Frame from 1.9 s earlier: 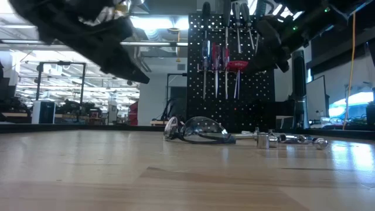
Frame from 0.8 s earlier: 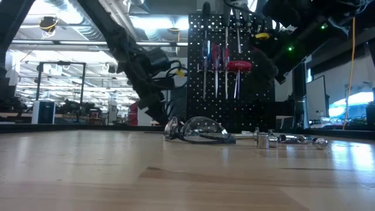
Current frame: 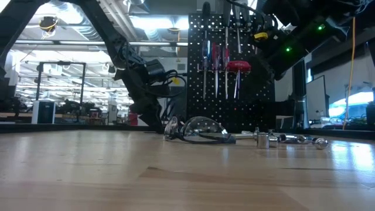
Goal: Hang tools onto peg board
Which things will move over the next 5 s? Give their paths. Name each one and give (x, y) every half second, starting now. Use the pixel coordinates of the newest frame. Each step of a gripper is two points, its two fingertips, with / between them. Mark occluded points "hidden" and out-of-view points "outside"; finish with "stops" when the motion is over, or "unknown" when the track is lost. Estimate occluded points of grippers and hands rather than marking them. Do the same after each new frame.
blue T-handle hex key: (168, 132) (166, 132) (168, 113) (169, 93) (173, 66) (181, 30) (183, 8) (180, 6) (179, 5) (184, 5) (182, 13)
small chrome socket: hidden hidden hidden (147, 129) (128, 129) (110, 128) (96, 128) (86, 127) (81, 127) stops
robot's left gripper: (160, 136)/(158, 136) (159, 136)/(159, 136) (159, 117)/(159, 117) (165, 93)/(165, 93) (170, 67)/(170, 67) (182, 26)/(182, 26) (181, 9)/(181, 9) (181, 4)/(181, 4) (181, 2)/(181, 2) (178, 10)/(180, 9) (168, 1)/outside
robot's right gripper: (241, 88)/(241, 88) (242, 87)/(242, 87) (242, 88)/(242, 88) (240, 90)/(240, 90) (239, 91)/(239, 91) (220, 63)/(221, 64) outside/(210, 8) outside outside outside (180, 30)/(180, 30)

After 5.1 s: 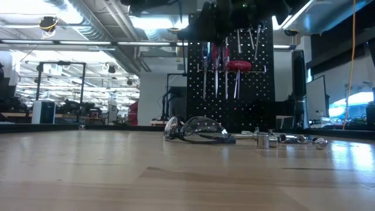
blue T-handle hex key: (180, 15) (180, 16) (179, 13) (179, 13) (180, 13) (182, 13) (183, 12) (183, 12) (183, 13) (206, 23) (239, 41)
robot's left gripper: (168, 2)/outside outside outside outside outside outside outside outside outside outside (165, 18)/(164, 12)
robot's right gripper: (179, 33)/(179, 34) (176, 27)/(177, 27) (175, 18)/(175, 18) (175, 19)/(175, 19) (176, 25)/(176, 25) (192, 30)/(193, 35) (182, 21)/(184, 27) (180, 23)/(181, 28) (181, 29)/(181, 30) (199, 36)/(199, 36) (243, 60)/(243, 60)

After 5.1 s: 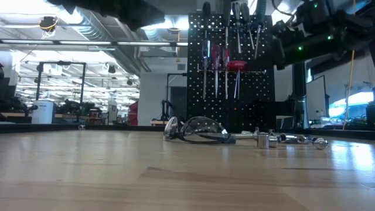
blue T-handle hex key: (246, 45) (256, 48) (266, 54) (274, 66) (273, 74) (270, 78) stops
robot's left gripper: (164, 22)/(164, 17) (161, 36)/(161, 32) (161, 35)/(161, 31) (162, 33)/(162, 29) stops
robot's right gripper: (246, 64)/(246, 64) (255, 76)/(255, 76) (265, 70)/(265, 70) (277, 83)/(277, 83) (276, 88)/(276, 88) (271, 93)/(271, 93) (266, 98)/(266, 98) (267, 96)/(267, 96) (270, 93)/(270, 93) (269, 91)/(269, 91) (274, 91)/(274, 91)

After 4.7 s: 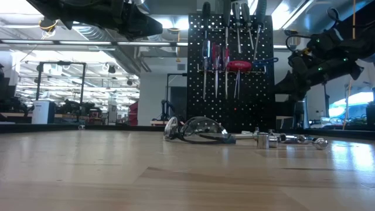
robot's left gripper: (162, 31)/(162, 28) (162, 31)/(162, 27) (162, 32)/(162, 29) (162, 33)/(162, 29) (162, 33)/(162, 29) (162, 33)/(162, 30) (161, 36)/(161, 32) (157, 48)/(156, 44) (147, 58)/(145, 53) (145, 59)/(141, 53) (142, 63)/(137, 57)
robot's right gripper: (271, 88)/(271, 88) (274, 95)/(274, 95) (274, 97)/(274, 97) (275, 98)/(275, 98) (273, 102)/(275, 102) (272, 95)/(275, 98) (276, 73)/(278, 77) (271, 32)/(270, 40) (264, 36)/(263, 43) (261, 99)/(260, 100) (252, 119)/(253, 118)

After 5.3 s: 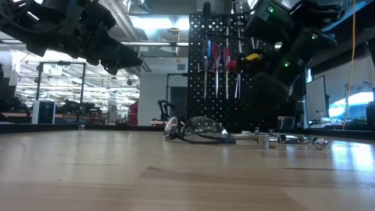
chrome socket extension bar: (248, 137) (248, 137) (248, 137) (248, 137) (248, 120) (261, 87) (275, 80) (282, 87) (283, 91) hidden hidden
robot's right gripper: (243, 124)/(245, 122) (247, 134)/(250, 132) (248, 142)/(251, 139) (248, 139)/(248, 139) (243, 117)/(244, 117) (260, 79)/(262, 79) (277, 81)/(279, 81) (279, 85)/(282, 85) (279, 95)/(281, 96) (277, 100)/(280, 100) (272, 93)/(280, 94)

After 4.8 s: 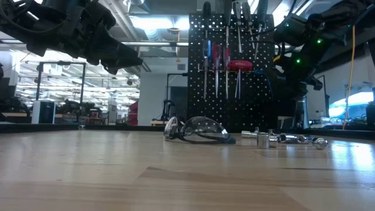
chrome socket extension bar: (282, 138) (282, 138) (282, 138) (282, 138) (285, 139) (288, 139) (280, 127) (274, 95) (270, 79) (273, 86) hidden
chrome ratchet wrench: (298, 139) (298, 139) (298, 139) (298, 139) (340, 140) (361, 141) (371, 141) (372, 141) (365, 141) (344, 141) (322, 140)
chrome socket: (258, 135) (258, 135) (258, 135) (258, 135) (258, 135) (258, 135) (258, 135) (256, 135) (247, 135) (235, 136) (239, 136)
robot's right gripper: (275, 99)/(282, 100) (260, 78)/(266, 82) (269, 67)/(270, 72) (284, 117)/(280, 117) (290, 134)/(285, 131) (291, 142)/(288, 140) (285, 133)/(284, 131) (272, 91)/(271, 90) (269, 75)/(270, 74) (274, 86)/(276, 85) (273, 87)/(277, 85)

